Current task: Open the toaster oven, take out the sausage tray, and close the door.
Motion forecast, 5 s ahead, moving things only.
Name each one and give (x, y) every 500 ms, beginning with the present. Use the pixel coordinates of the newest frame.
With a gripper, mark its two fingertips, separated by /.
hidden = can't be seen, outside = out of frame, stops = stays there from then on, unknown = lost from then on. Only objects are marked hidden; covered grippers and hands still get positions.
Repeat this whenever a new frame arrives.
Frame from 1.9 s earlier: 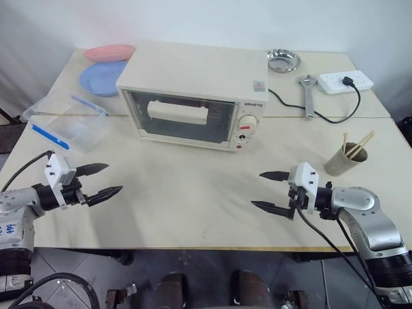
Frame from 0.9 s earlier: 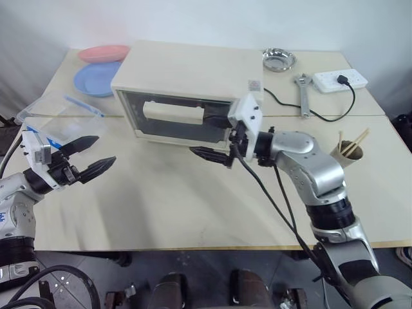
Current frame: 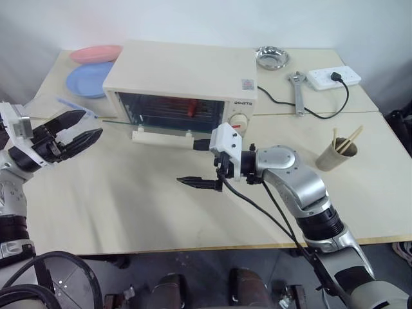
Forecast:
glass oven door with white handle: (167, 132) (166, 133) (175, 143) (173, 158) (171, 165) (168, 165) stops
left gripper: (86, 111)/(103, 129) (94, 105)/(96, 108) (126, 124)/(127, 127) (140, 154)/(141, 156) (151, 158)/(151, 161) (135, 135)/(145, 144) (112, 110)/(136, 129) (111, 104)/(135, 121) (112, 98)/(137, 114) (116, 95)/(139, 110) (119, 94)/(142, 110)
right gripper: (178, 144)/(176, 179) (177, 146)/(173, 180) (195, 160)/(185, 192) (211, 152)/(203, 186) (203, 137)/(191, 167) (188, 117)/(179, 140) (187, 111)/(182, 128) (187, 114)/(185, 122) (188, 116)/(187, 120) (187, 118)/(187, 122) (188, 123)/(187, 126)

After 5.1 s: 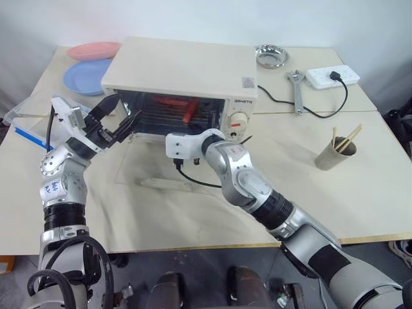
metal baking tray: (174, 111) (175, 114) (175, 114) (174, 113) (174, 114) (175, 121) (177, 130) (179, 138) (180, 141) (180, 144) (178, 152)
thin red sausage: (191, 109) (190, 112) (190, 112) (189, 111) (189, 112) (191, 120) (194, 129) (195, 136) (196, 138) (198, 141) (195, 147)
thick red sausage: (171, 101) (170, 104) (169, 104) (168, 104) (168, 105) (169, 113) (171, 122) (171, 131) (170, 133) (169, 136) (166, 144)
left gripper: (120, 94)/(142, 110) (124, 94)/(146, 111) (127, 95)/(147, 111) (126, 96)/(146, 111) (123, 97)/(145, 113) (126, 97)/(146, 113) (128, 97)/(148, 114) (129, 109)/(143, 126) (131, 131)/(135, 144) (133, 152)/(127, 163) (143, 157)/(139, 163)
right gripper: (188, 124)/(187, 127) (190, 133)/(190, 138) (195, 125)/(193, 140) (194, 115)/(192, 129) (192, 122)/(192, 126) (194, 133)/(193, 136) (198, 141)/(198, 144) (201, 147)/(202, 151) (204, 150)/(205, 153) (207, 152)/(207, 155) (205, 157)/(206, 160)

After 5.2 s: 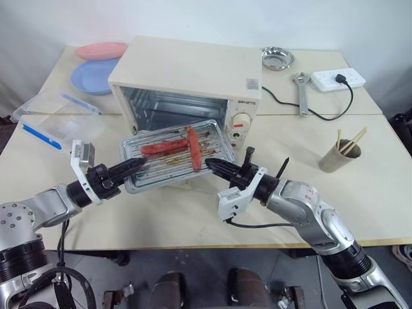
glass oven door with white handle: (169, 163) (170, 163) (171, 164) (171, 164) (171, 164) (171, 164) (168, 159) (167, 143) (173, 117) (175, 117) (176, 116)
metal baking tray: (178, 155) (178, 163) (179, 174) (169, 178) (135, 181) (81, 195) (50, 203) (45, 204) (71, 196) (117, 185) (167, 183)
thin red sausage: (194, 149) (196, 156) (196, 166) (187, 167) (156, 164) (103, 169) (70, 174) (63, 174) (97, 168) (145, 164) (195, 175)
thick red sausage: (164, 147) (166, 154) (168, 166) (158, 170) (124, 176) (67, 196) (34, 209) (29, 211) (59, 200) (106, 183) (156, 176)
left gripper: (147, 159)/(144, 164) (151, 169)/(148, 173) (154, 181)/(151, 185) (146, 187)/(144, 190) (117, 196)/(117, 199) (71, 217)/(72, 220) (42, 230)/(44, 233) (36, 232)/(38, 234) (61, 220)/(63, 223) (103, 204)/(104, 207) (145, 192)/(144, 195)
right gripper: (205, 160)/(206, 162) (206, 166)/(207, 172) (207, 168)/(208, 186) (217, 172)/(218, 204) (231, 191)/(232, 207) (224, 197)/(224, 199) (211, 186)/(211, 188) (202, 162)/(202, 164) (213, 150)/(215, 157) (230, 160)/(237, 187) (249, 158)/(253, 188)

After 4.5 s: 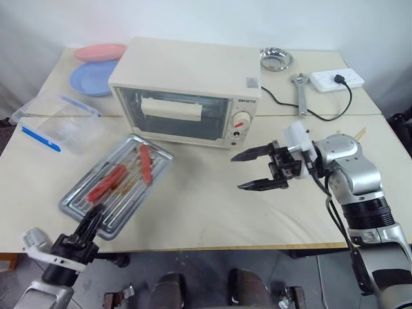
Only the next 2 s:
metal baking tray: (117, 185) (167, 183) (201, 185) (204, 189) (196, 188)
thin red sausage: (145, 164) (195, 175) (229, 189) (232, 198) (223, 194)
thick red sausage: (106, 183) (156, 176) (191, 176) (198, 182) (191, 182)
left gripper: (103, 204)/(104, 207) (145, 192)/(144, 195) (175, 184)/(172, 187) (179, 179)/(174, 185) (163, 176)/(156, 182)
right gripper: (230, 160)/(237, 187) (249, 158)/(253, 188) (263, 156)/(265, 188) (270, 155)/(270, 187) (272, 157)/(272, 189)

